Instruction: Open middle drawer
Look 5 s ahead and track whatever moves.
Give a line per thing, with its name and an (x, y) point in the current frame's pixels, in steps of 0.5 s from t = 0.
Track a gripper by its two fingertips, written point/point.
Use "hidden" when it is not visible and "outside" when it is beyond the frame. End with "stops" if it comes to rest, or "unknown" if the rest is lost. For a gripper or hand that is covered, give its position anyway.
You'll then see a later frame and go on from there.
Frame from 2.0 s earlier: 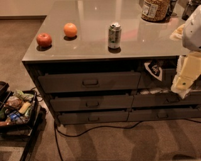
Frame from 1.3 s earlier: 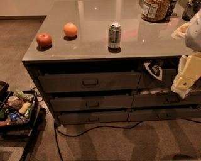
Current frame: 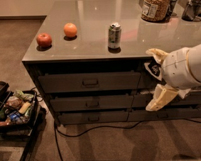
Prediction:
robot gripper: (146, 52)/(147, 109) (142, 59)/(144, 114) (135, 73)/(136, 123) (128, 90)/(127, 133) (122, 97)/(118, 135) (121, 98)/(117, 135) (118, 97)/(113, 130) (117, 97)/(111, 127) (116, 97)/(110, 125) (114, 94)/(107, 121) (112, 92)/(106, 118)

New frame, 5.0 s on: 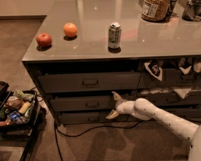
robot gripper: (112, 92)/(106, 118) (113, 91)/(106, 116) (113, 90)/(105, 114) (112, 90)/(104, 113) (111, 90)/(103, 114) (110, 90)/(104, 115) (109, 91)/(104, 115) (110, 90)/(104, 115) (111, 90)/(104, 114) (110, 92)/(105, 112) (107, 95)/(105, 106)

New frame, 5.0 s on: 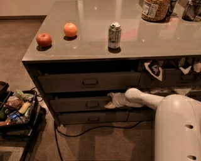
gray drawer with metal handle: (92, 103) (92, 104) (92, 105) (92, 106) (92, 107) (92, 107) (92, 108) (92, 109) (92, 111) (92, 113) (92, 114)
robot gripper: (107, 95)/(105, 106) (107, 96)/(105, 105) (106, 97)/(104, 108) (106, 98)/(103, 110) (105, 100)/(102, 112) (104, 102)/(102, 112) (104, 104)/(101, 112) (103, 106)/(101, 115) (102, 109)/(100, 119) (101, 113)/(100, 124) (102, 115)/(102, 129)

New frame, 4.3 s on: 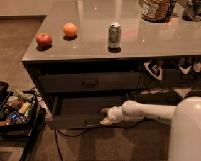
gray drawer with metal handle: (92, 112) (92, 114) (92, 115) stops
robot gripper: (101, 112)/(100, 122) (102, 114)/(102, 127) (103, 117)/(103, 132) (105, 117)/(105, 137) (107, 111)/(108, 142) (110, 111)/(111, 143) (112, 110)/(115, 144) (117, 109)/(119, 144) (120, 112)/(122, 141) (121, 117)/(121, 136) (122, 123)/(121, 128)

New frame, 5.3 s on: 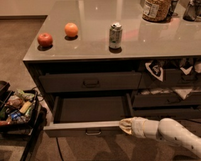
robot gripper: (119, 123)/(119, 125) (115, 116)/(115, 118) (113, 113)/(113, 115) (113, 111)/(113, 113) (113, 110)/(113, 112) (114, 109)/(114, 111) (113, 108)/(113, 111) (112, 108)/(112, 110) (112, 107)/(112, 110) (113, 109)/(113, 111) (111, 114)/(112, 116)

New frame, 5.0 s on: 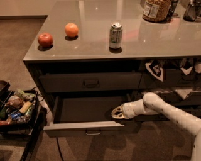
gray drawer with metal handle: (93, 116) (93, 116) (93, 116) (93, 116) (93, 116) (93, 118) (93, 120) (93, 123) (93, 126) (93, 129) (93, 131)
robot gripper: (111, 114)/(112, 116) (109, 116)/(110, 119) (108, 117)/(108, 120) (107, 117)/(107, 119) (108, 117)/(109, 119) (110, 118)/(111, 121) (111, 122)/(111, 125) (111, 128)/(112, 130) (110, 133)/(111, 136) (109, 139)/(110, 142) (108, 144)/(110, 146)

